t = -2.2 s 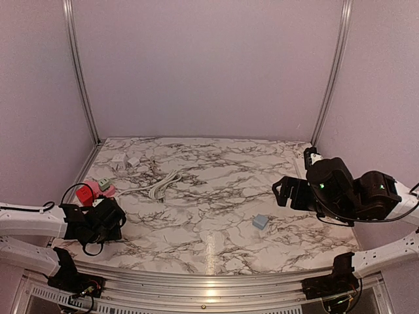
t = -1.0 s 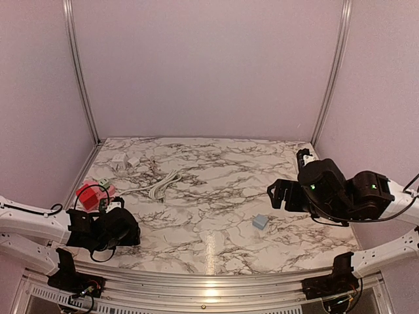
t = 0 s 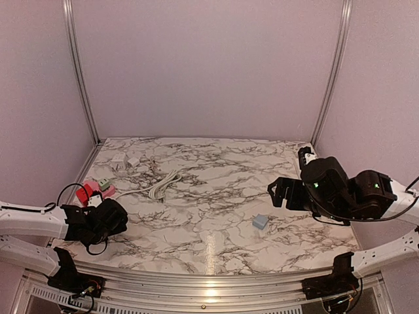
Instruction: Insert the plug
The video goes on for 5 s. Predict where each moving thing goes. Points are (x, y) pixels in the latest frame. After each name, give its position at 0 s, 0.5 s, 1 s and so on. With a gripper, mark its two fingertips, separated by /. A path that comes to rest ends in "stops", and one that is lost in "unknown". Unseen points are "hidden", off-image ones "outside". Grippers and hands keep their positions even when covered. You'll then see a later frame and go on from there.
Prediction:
long white power strip with coloured sockets: (312, 185) (312, 185) (312, 185) (312, 185) (312, 185) (313, 185) (314, 184) (314, 184) (315, 182) (313, 182) (291, 182)
robot's left gripper: (100, 225)/(120, 218) (93, 225)/(114, 217) (113, 228)/(137, 225) (124, 229)/(147, 229) (123, 231)/(146, 231) (123, 228)/(146, 228) (124, 224)/(146, 223) (123, 224)/(146, 223) (122, 227)/(144, 226) stops
robot's right gripper: (269, 187)/(297, 191) (274, 188)/(301, 192) (305, 183)/(330, 192) (308, 190)/(331, 196) (308, 198)/(329, 203) (309, 193)/(319, 196) (303, 191)/(317, 196) (308, 194)/(325, 200) (307, 195)/(324, 200) (304, 196)/(320, 199) (285, 193)/(300, 199)

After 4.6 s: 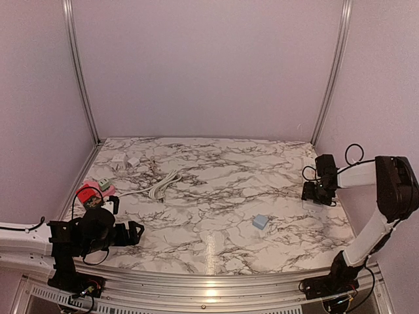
long white power strip with coloured sockets: (312, 182) (288, 183) (251, 192) (223, 195) (212, 206) (208, 216) stops
robot's left gripper: (121, 229)/(143, 228) (122, 230)/(144, 228) (122, 230)/(143, 228) (120, 229)/(141, 226) (118, 230)/(140, 229) (117, 189)/(141, 184) (102, 153)/(126, 144) (105, 153)/(127, 149) (107, 153)/(128, 151) (109, 158)/(130, 156) (115, 160)/(127, 159)
robot's right gripper: (303, 196)/(319, 200) (282, 192)/(297, 198) (246, 204)/(264, 208) (214, 213)/(233, 214) (205, 226)/(225, 227) (198, 237)/(224, 235) (201, 234)/(231, 230) (203, 236)/(234, 231) (204, 240)/(234, 234) (205, 243)/(235, 237) (203, 244)/(234, 237)

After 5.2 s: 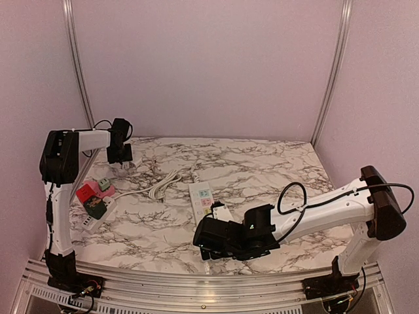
white cube plug adapter: (122, 161) (124, 141) (164, 161) (169, 190) (173, 217) (169, 223) (165, 222) (160, 220) (155, 218) stops
robot's left gripper: (116, 160)/(127, 158) (119, 140)/(132, 137) (156, 160)/(169, 159) (167, 190)/(176, 194) (170, 209)/(175, 220) (168, 214)/(173, 227) (166, 215)/(170, 229) (160, 206)/(167, 223) (158, 207)/(166, 226) (156, 209)/(165, 229) (153, 208)/(162, 229)
robot's right gripper: (203, 244)/(234, 237) (206, 229)/(237, 221) (216, 226)/(241, 212) (214, 243)/(230, 222) (207, 254)/(218, 227) (200, 256)/(210, 226) (178, 248)/(191, 218) (168, 214)/(192, 209) (156, 207)/(180, 212) (146, 213)/(168, 220) (151, 217)/(163, 222)

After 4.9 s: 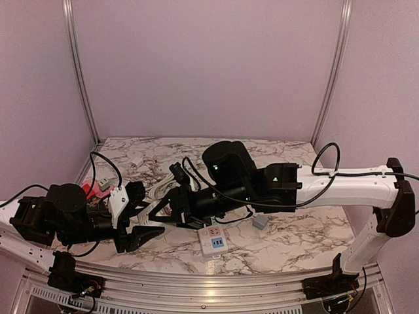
white cube plug adapter: (153, 217) (153, 217) (184, 198) hidden hidden hidden hidden hidden hidden hidden hidden
robot's left gripper: (154, 208)/(163, 229) (146, 199)/(162, 229) (116, 180)/(139, 202) (110, 183)/(137, 200) (103, 181)/(129, 191) (99, 180)/(125, 187) (98, 179)/(124, 185) stops
robot's right gripper: (151, 217)/(164, 222) (152, 215)/(164, 220) (182, 196)/(194, 199) (210, 197)/(224, 193) (205, 205)/(218, 199) (201, 204)/(214, 197) (202, 206)/(214, 199) (203, 205)/(215, 198) (202, 207)/(215, 201) (203, 206)/(216, 200) (204, 204)/(217, 201)

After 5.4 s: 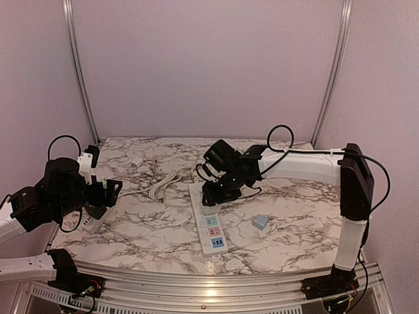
long white power strip with coloured sockets: (208, 217) (208, 217) (208, 217) (208, 218) (209, 220) (209, 220) (209, 220) (208, 220) (223, 216) stops
white cube plug adapter: (211, 203) (211, 203) (211, 203) (211, 204) (212, 206) (212, 207) (211, 208) (211, 209) (226, 204) stops
robot's left gripper: (96, 178)/(121, 184) (93, 177)/(119, 182) (91, 176)/(116, 180) stops
robot's right gripper: (206, 203)/(218, 200) (206, 202)/(219, 200) (205, 202)/(219, 200) (204, 204)/(218, 203) (205, 207)/(218, 205) (203, 211)/(216, 208) (202, 212)/(215, 208) (201, 211)/(215, 207) (217, 205)/(231, 203) (220, 203)/(234, 201) (217, 203)/(236, 201)

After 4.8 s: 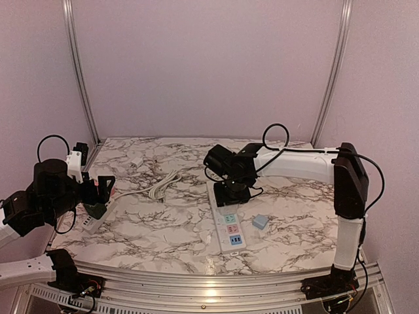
robot's right gripper: (220, 204)/(234, 202) (216, 199)/(238, 197) (223, 190)/(246, 189) (229, 197)/(252, 195) (233, 187)/(261, 184) (250, 204)/(272, 203) (253, 216)/(275, 214) (253, 223)/(274, 223) (250, 219)/(269, 225) (252, 219)/(268, 226) (256, 219)/(264, 222)

